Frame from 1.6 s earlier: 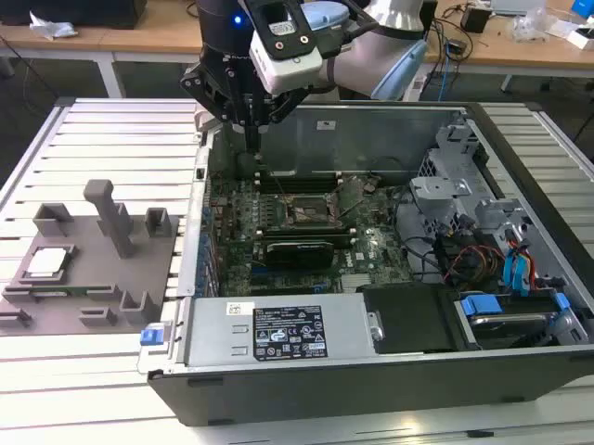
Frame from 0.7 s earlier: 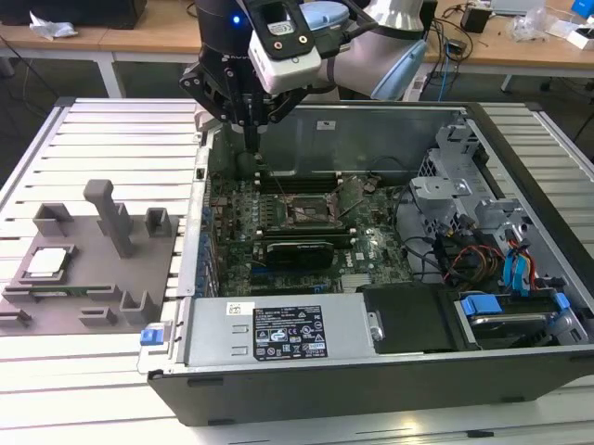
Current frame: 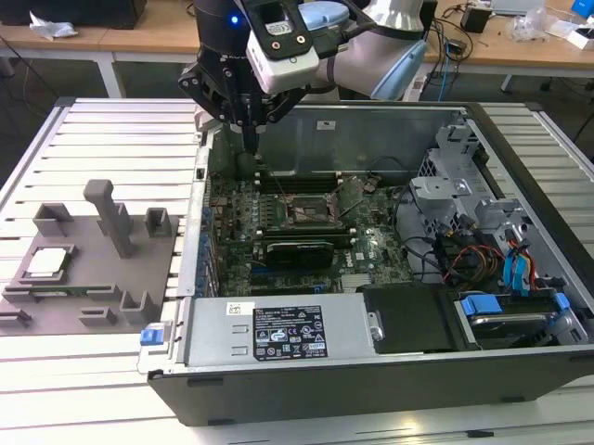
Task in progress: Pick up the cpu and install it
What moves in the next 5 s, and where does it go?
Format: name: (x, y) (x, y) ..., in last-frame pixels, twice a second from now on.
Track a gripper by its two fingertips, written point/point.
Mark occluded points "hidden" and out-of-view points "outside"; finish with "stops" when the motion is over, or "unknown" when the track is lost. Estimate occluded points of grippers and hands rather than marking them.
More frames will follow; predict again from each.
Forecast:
gripper: (251, 150)/(251, 150) (249, 150)/(248, 150) (247, 150)/(247, 150) (244, 150)/(244, 150) (242, 150)/(241, 150) (239, 150)/(238, 150) (236, 150)/(235, 150) (230, 150)/(229, 150) (224, 149)/(223, 149) (214, 149)/(214, 149) (204, 149)/(204, 149)

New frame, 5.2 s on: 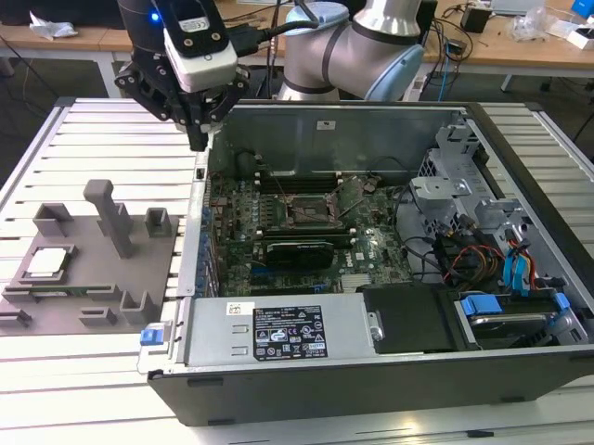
gripper: (201, 149)/(200, 149) (191, 149)/(190, 149) (183, 149)/(182, 149) (176, 148)/(175, 148) (168, 148)/(167, 148) (161, 148)/(160, 148) (155, 148)/(154, 148) (144, 148)/(144, 148) (130, 148)/(130, 148) (119, 148)/(119, 148) (112, 148)/(112, 148)

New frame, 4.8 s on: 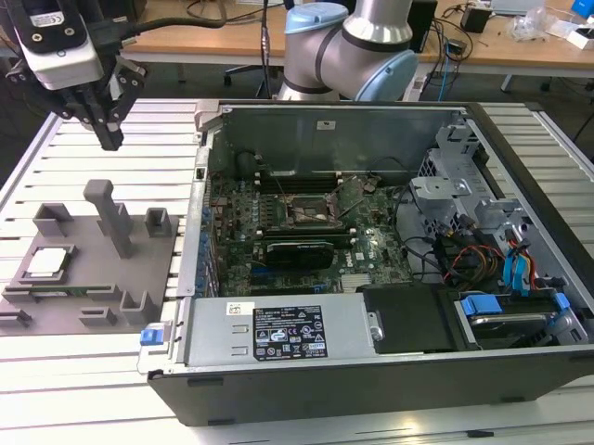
gripper: (115, 148)/(114, 148) (108, 148)/(107, 148) (101, 148)/(100, 148) (92, 148)/(91, 148) (85, 148)/(84, 148) (74, 149)/(73, 149) (63, 153)/(63, 153) (54, 160)/(53, 160) (50, 164)/(50, 164) (47, 166)/(47, 166) (43, 168)/(43, 168)

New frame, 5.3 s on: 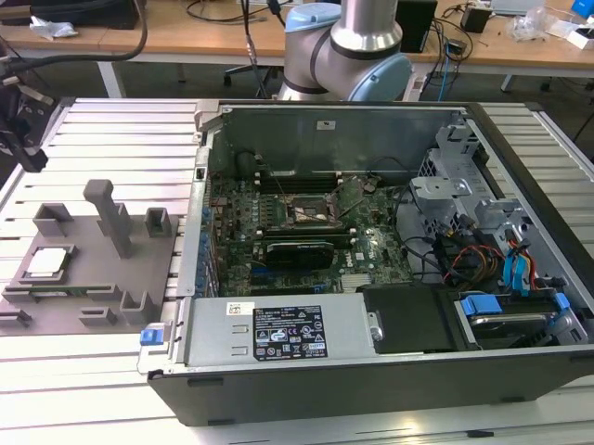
gripper: (39, 169)/(39, 169) (34, 172)/(34, 172) (33, 180)/(32, 180) (33, 189)/(33, 189) (34, 198)/(34, 198) (35, 200)/(35, 200) (35, 200)/(35, 200) (35, 201)/(34, 201) (33, 204)/(33, 204) (32, 208)/(32, 208) (31, 212)/(31, 212)

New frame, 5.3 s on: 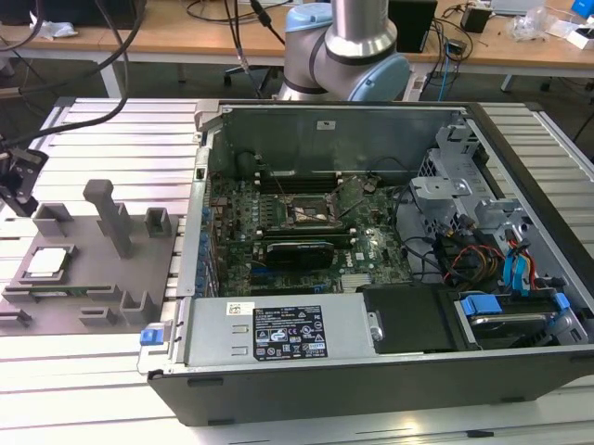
gripper: (31, 213)/(30, 213) (29, 215)/(29, 215) (27, 218)/(27, 218) (26, 219)/(25, 219) (26, 222)/(25, 222) (28, 227)/(27, 227) (29, 232)/(29, 232) (31, 239)/(30, 239) (33, 247)/(32, 247) (35, 252)/(35, 252) (39, 257)/(38, 257)

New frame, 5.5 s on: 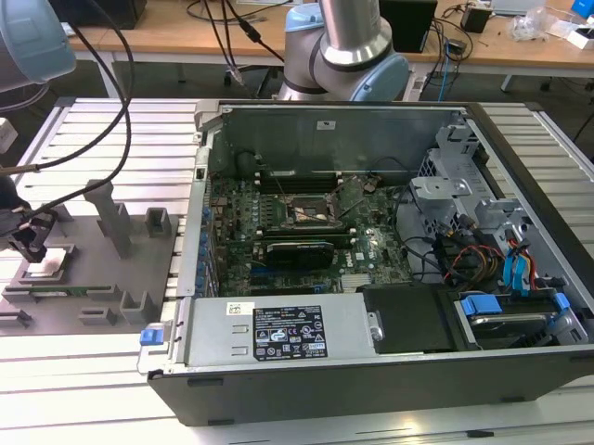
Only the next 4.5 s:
gripper: (40, 259)/(40, 259) (40, 259)/(40, 259) (50, 259)/(30, 259) (57, 258)/(20, 258) (60, 257)/(16, 257) (62, 259)/(18, 259) (67, 262)/(24, 262) (71, 263)/(27, 263) stops

